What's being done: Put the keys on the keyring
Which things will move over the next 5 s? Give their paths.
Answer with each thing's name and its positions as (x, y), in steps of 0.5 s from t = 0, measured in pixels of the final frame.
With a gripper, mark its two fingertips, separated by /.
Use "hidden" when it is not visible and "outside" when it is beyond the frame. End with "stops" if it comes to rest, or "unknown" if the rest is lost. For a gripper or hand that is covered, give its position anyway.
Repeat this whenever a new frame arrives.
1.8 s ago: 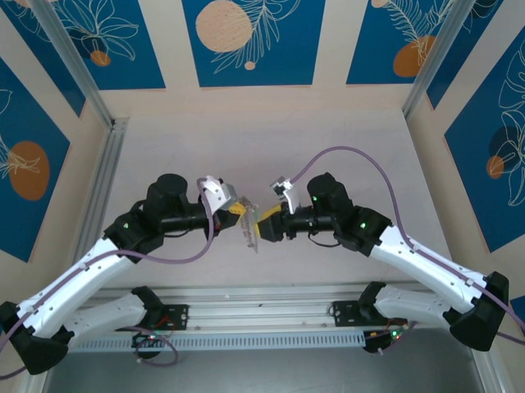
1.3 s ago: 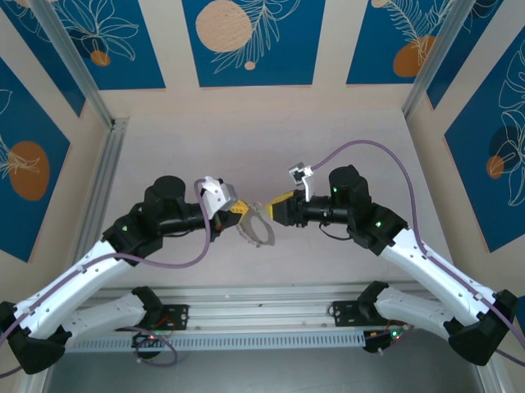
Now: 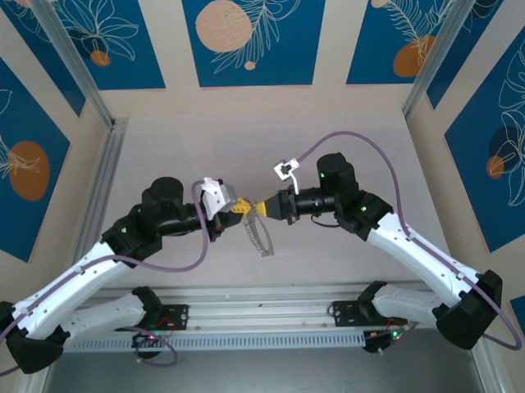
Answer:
metal plate with keyrings: (258, 228) (257, 224) (261, 220) (266, 224) (267, 226) (268, 227) (265, 224) (262, 221) (259, 226) (257, 234) (254, 242)
key with green tag: (255, 208) (257, 212) (260, 212) (263, 215) (264, 216) (265, 215) hidden hidden hidden hidden hidden
robot's left gripper: (250, 208)/(250, 208) (250, 206)/(250, 206) (250, 207)/(250, 207) (251, 208)/(251, 208) (255, 211)/(255, 211) (256, 212)/(256, 212) (257, 213)/(257, 213) (256, 197)/(259, 214) (257, 194)/(259, 212) (257, 213)/(256, 226) (258, 216)/(257, 228)
robot's right gripper: (256, 208)/(256, 208) (257, 213)/(258, 212) (265, 214)/(270, 206) (266, 214)/(269, 204) (264, 214)/(266, 203) (262, 210)/(263, 205) (264, 209)/(264, 208) (264, 209)/(264, 209) (262, 219)/(262, 218) (261, 226)/(261, 226) (260, 227)/(260, 227)

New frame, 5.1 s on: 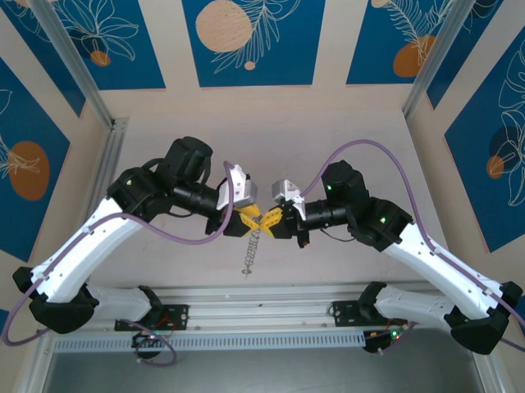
metal plate with keyrings: (253, 243) (258, 244) (261, 244) (262, 245) (257, 247) (256, 245) (257, 242) (257, 236) (258, 232) stops
key with green tag: hidden hidden hidden (267, 234) (266, 235) (262, 234) (261, 229) (262, 227) (263, 225) (266, 224) (268, 223)
robot's left gripper: (258, 216)/(257, 227) (259, 218)/(258, 227) (260, 223)/(260, 225) (260, 224)/(260, 224) (262, 224)/(262, 224) (259, 225)/(259, 225) (258, 222)/(258, 222) (262, 215)/(262, 215) (264, 214)/(264, 214) (266, 210)/(266, 210) (270, 208)/(270, 208)
robot's right gripper: (260, 227)/(260, 227) (260, 227)/(260, 226) (260, 227)/(260, 226) (261, 228)/(261, 225) (265, 231)/(265, 222) (263, 227)/(263, 226) (260, 224)/(260, 224) (263, 217)/(263, 217) (264, 219)/(264, 216) (274, 220)/(277, 205) (269, 212)/(270, 204)

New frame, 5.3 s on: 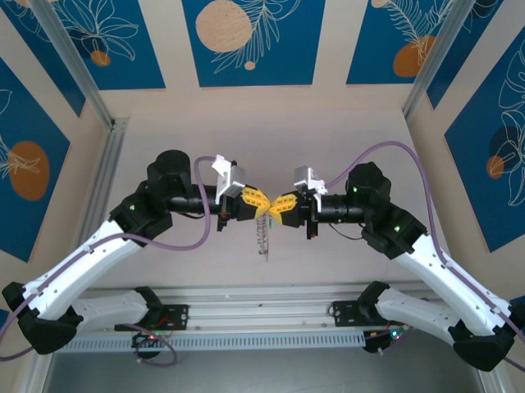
metal plate with keyrings: (263, 231) (263, 232) (259, 238) (255, 244) (254, 245) (252, 245) (253, 247) (256, 245) (260, 240) stops
key with green tag: (270, 222) (268, 225) (263, 229) (260, 231) (259, 232) (258, 233) (259, 235) (261, 232) (265, 228) stops
robot's left gripper: (269, 206)/(269, 206) (257, 187)/(259, 225) (250, 197)/(252, 223) (250, 205)/(251, 224) (254, 209)/(255, 221) (255, 216)/(255, 221) (256, 221)/(256, 221) (258, 220)/(258, 220) (262, 214)/(262, 214) stops
robot's right gripper: (269, 209)/(269, 209) (270, 212)/(270, 212) (260, 223)/(260, 222) (257, 225)/(257, 225) (255, 225)/(255, 224) (255, 225)/(255, 225) (256, 225)/(256, 225) (258, 225)/(258, 219) (268, 221)/(270, 210) (267, 217)/(267, 216) (267, 218)/(268, 214)

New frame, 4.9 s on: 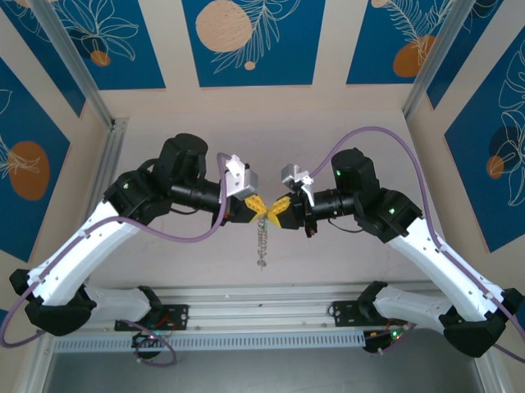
metal plate with keyrings: (262, 238) (262, 239) (262, 240) (260, 240) (257, 237) (262, 229) (273, 231) (278, 230) (276, 226) stops
key with green tag: (266, 226) (267, 227) (265, 228) (264, 227) (266, 227) (272, 222) (279, 216) stops
robot's left gripper: (265, 212)/(265, 212) (264, 213)/(264, 213) (264, 215)/(264, 215) (265, 214)/(265, 214) (272, 209)/(272, 209) (276, 202)/(276, 202) (274, 205)/(274, 205) (267, 197)/(267, 199) (258, 193)/(262, 210) (263, 192)/(267, 211) (266, 193)/(270, 210)
robot's right gripper: (267, 217)/(267, 216) (278, 221)/(278, 212) (267, 225)/(267, 219) (265, 223)/(265, 222) (264, 223)/(264, 223) (270, 215)/(270, 215) (277, 206)/(277, 205) stops

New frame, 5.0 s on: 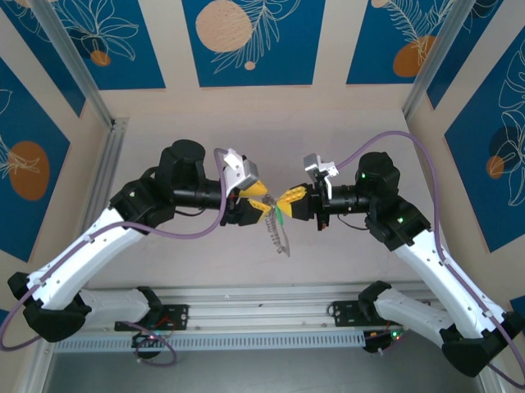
metal plate with keyrings: (276, 226) (279, 224) (279, 223) (278, 222) (277, 220) (276, 217) (275, 216) (277, 215) (277, 213) (272, 219) (272, 227)
key with green tag: (279, 214) (280, 212) (279, 211) (278, 210) (277, 207) (276, 203) (276, 201) (276, 198) (278, 195) (279, 196) (277, 201)
robot's left gripper: (266, 193)/(270, 210) (270, 194)/(273, 210) (272, 197)/(275, 211) (273, 205)/(274, 206) (272, 205)/(272, 205) (266, 204)/(266, 204) (266, 204)/(266, 204) (264, 204)/(264, 204) (264, 201)/(264, 201) (265, 194)/(268, 204) (258, 198)/(261, 210)

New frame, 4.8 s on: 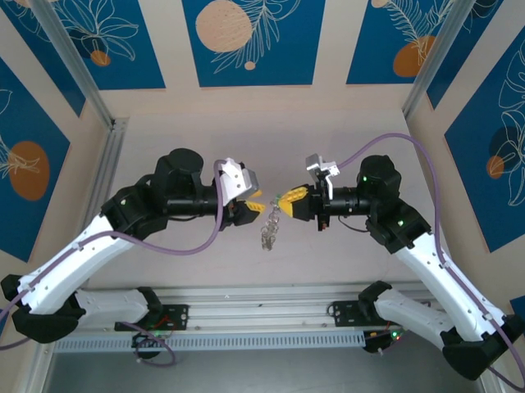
key with green tag: (278, 199) (276, 203) (274, 205) (272, 207) (272, 207) (272, 207) (273, 207) (275, 208) (276, 210) stops
robot's left gripper: (261, 195)/(264, 208) (258, 201)/(261, 213) (262, 204)/(263, 215) (267, 207)/(267, 215) stops
robot's right gripper: (279, 203)/(279, 203) (277, 211)/(277, 210) (275, 211)/(275, 211) (274, 211)/(274, 211) (274, 209)/(274, 209) (274, 210)/(274, 209) (276, 209)/(276, 209) (278, 211)/(278, 211) (277, 216)/(277, 215) stops

